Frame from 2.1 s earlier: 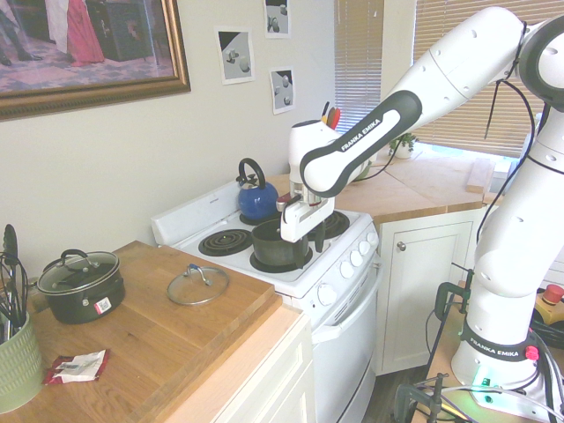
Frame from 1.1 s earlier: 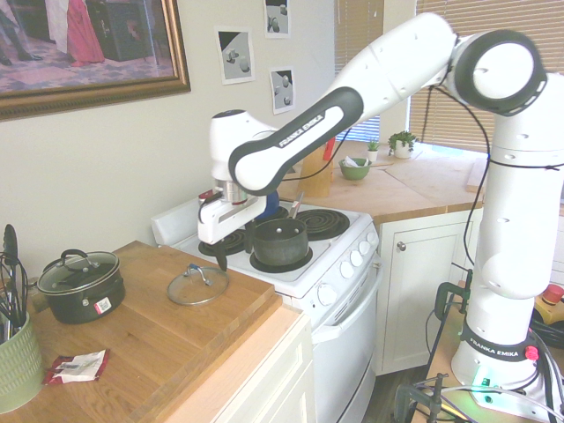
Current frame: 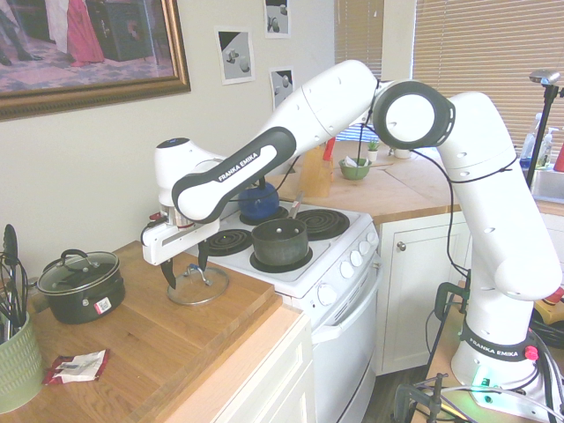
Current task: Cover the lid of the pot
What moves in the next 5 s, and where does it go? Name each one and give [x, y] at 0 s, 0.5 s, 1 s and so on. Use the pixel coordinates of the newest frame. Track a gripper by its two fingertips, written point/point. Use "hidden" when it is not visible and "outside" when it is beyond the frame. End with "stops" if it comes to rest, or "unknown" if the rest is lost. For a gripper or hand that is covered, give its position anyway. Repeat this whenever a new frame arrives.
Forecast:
small glass lid with metal handle: [197, 286] [196, 287] [197, 286] [199, 279] [203, 268] [209, 253] [230, 223] [249, 196] [263, 209] [278, 222] [278, 224]
robot gripper: [174, 288]/[202, 271] [170, 288]/[197, 270] [181, 280]/[203, 267] [191, 271]/[205, 262] [196, 260]/[205, 254] [204, 246]/[210, 243] [225, 215]/[231, 213] [246, 188]/[252, 186] [260, 202]/[265, 200] [273, 217]/[278, 214] [273, 219]/[279, 216]

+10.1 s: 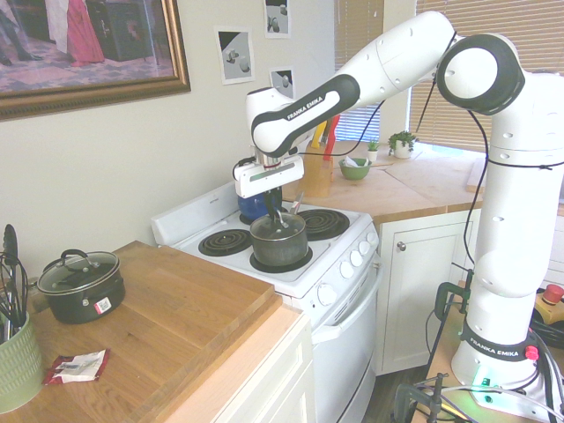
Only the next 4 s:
small glass lid with metal handle: [278, 226] [277, 225] [268, 218] [266, 211] [272, 218] [277, 226] stops
robot gripper: [273, 219]/[279, 217] [273, 219]/[278, 216] [264, 211]/[270, 209] [261, 204]/[267, 201] [268, 212]/[273, 209] [274, 220]/[279, 217] stops

